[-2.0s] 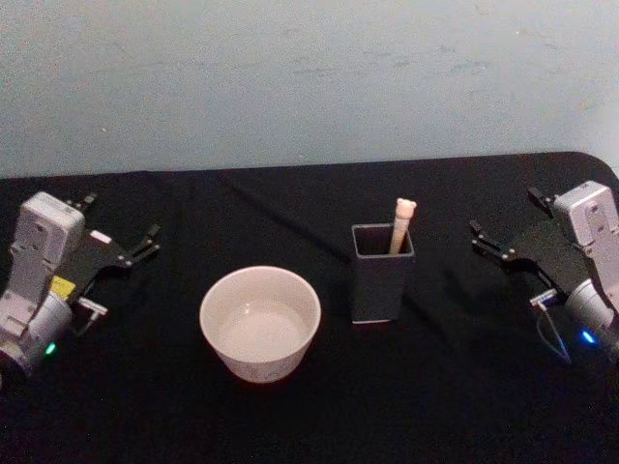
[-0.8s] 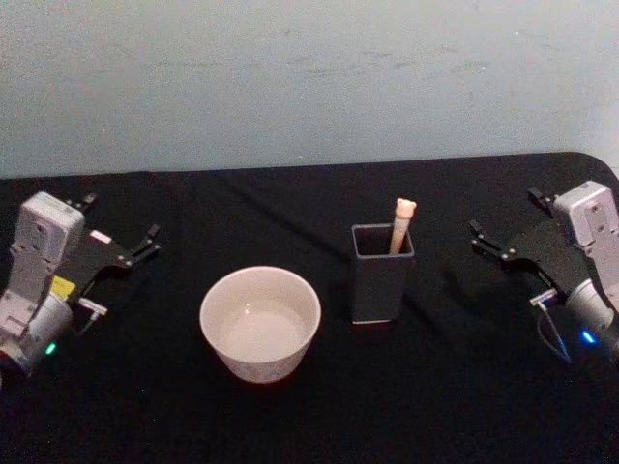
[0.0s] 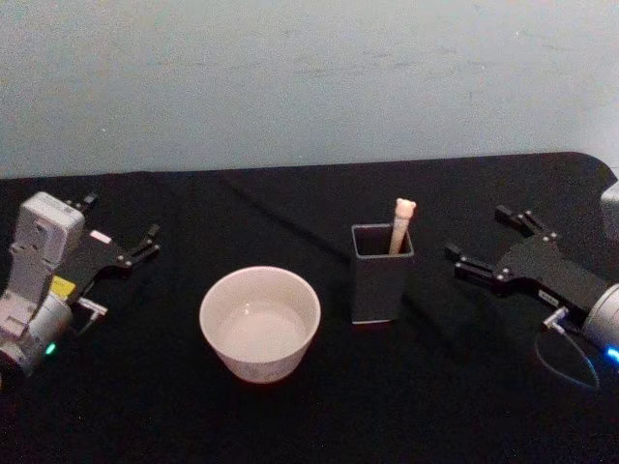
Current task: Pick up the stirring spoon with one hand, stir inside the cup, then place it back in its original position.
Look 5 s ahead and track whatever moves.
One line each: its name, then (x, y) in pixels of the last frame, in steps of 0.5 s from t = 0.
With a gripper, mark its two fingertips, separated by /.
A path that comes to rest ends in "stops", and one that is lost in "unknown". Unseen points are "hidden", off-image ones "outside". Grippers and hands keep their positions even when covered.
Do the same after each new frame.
metal spoon with cream bear handle: (392, 253) (392, 253) (392, 253) (392, 253) (392, 253) (392, 253) (392, 253) (397, 252) (399, 251) (397, 249) (396, 231)
robot's right gripper: (452, 247)/(501, 212) (421, 248)/(464, 213) (398, 235)/(439, 201) (389, 225)/(431, 193) (387, 223)/(429, 192) (388, 223)/(429, 191) (391, 219)/(425, 194) (401, 212)/(416, 201) (405, 211)/(415, 203) (403, 209)/(412, 201) (404, 188)/(414, 181)

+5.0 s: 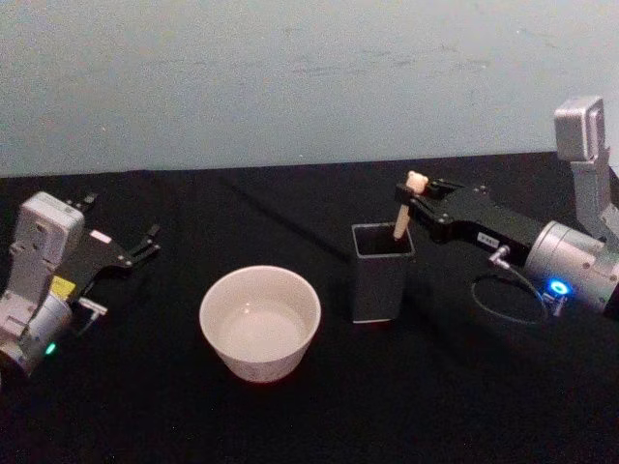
metal spoon with cream bear handle: (396, 231) (397, 192) (379, 162) (329, 205) (288, 256) (258, 293) (240, 299) (247, 278) (282, 267) (284, 299) (258, 313)
robot's right gripper: (404, 188)/(414, 181) (413, 143)/(423, 137) (400, 102)/(410, 96) (339, 152)/(349, 144) (288, 208)/(297, 197) (250, 250)/(258, 239) (230, 256)/(239, 245) (236, 236)/(246, 226) (272, 221)/(282, 211) (286, 256)/(294, 246) (250, 279)/(258, 267)

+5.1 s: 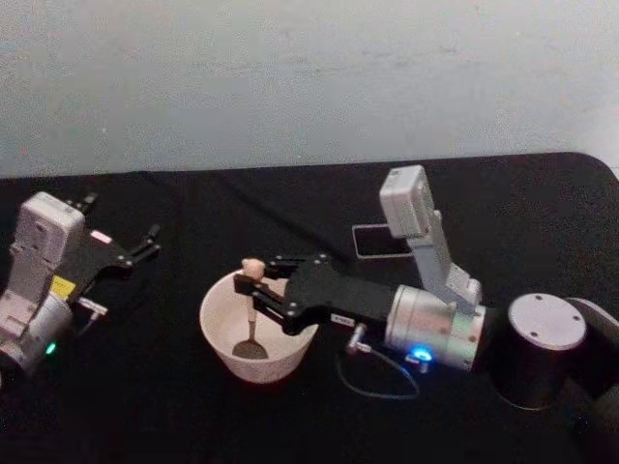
metal spoon with cream bear handle: (251, 315) (265, 302) (278, 288) (291, 275) (270, 310) (238, 284) (259, 251) (275, 285) (256, 307) (241, 279) (261, 261)
robot's right gripper: (242, 278)/(250, 266) (224, 250)/(233, 239) (245, 214)/(256, 205) (278, 230)/(288, 220) (257, 270)/(266, 258) (224, 240)/(234, 229) (246, 206)/(257, 197) (269, 235)/(278, 225) (241, 267)/(250, 256) (222, 233)/(232, 223) (254, 215)/(264, 206)

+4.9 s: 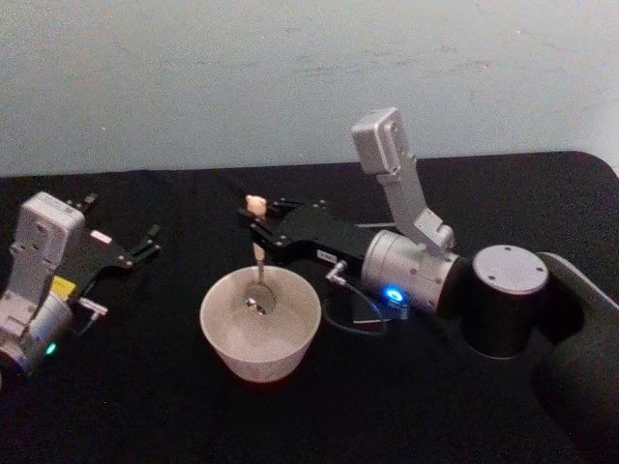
metal spoon with cream bear handle: (259, 259) (266, 267) (273, 275) (288, 217) (338, 165) (391, 161) (399, 187) (390, 204) (386, 224) (387, 241) (390, 245)
robot's right gripper: (247, 213)/(257, 204) (267, 231)/(277, 222) (262, 226)/(272, 217) (285, 164)/(296, 157) (346, 106)/(357, 102) (401, 104)/(412, 100) (408, 131)/(419, 126) (395, 153)/(406, 149) (388, 177)/(398, 173) (391, 197)/(401, 193) (398, 201)/(408, 197)

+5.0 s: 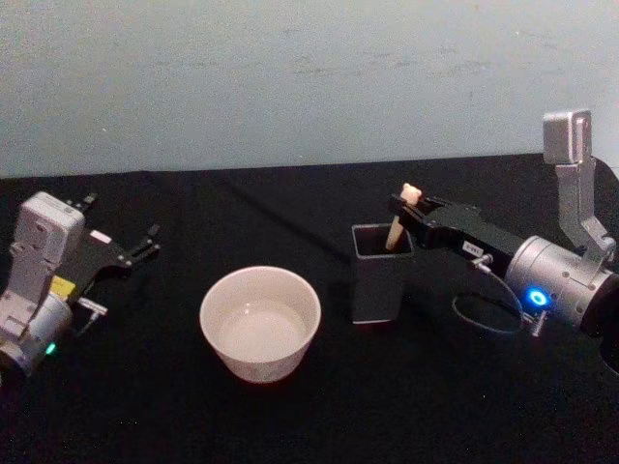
robot's right gripper: (398, 201)/(408, 197) (400, 206)/(410, 202) (398, 205)/(410, 201) (387, 207)/(419, 197) (382, 210)/(425, 196) (382, 210)/(425, 196) (382, 210)/(425, 196) (398, 176)/(443, 165) (452, 157)/(508, 151) (451, 221)/(508, 212) (450, 230)/(506, 220)

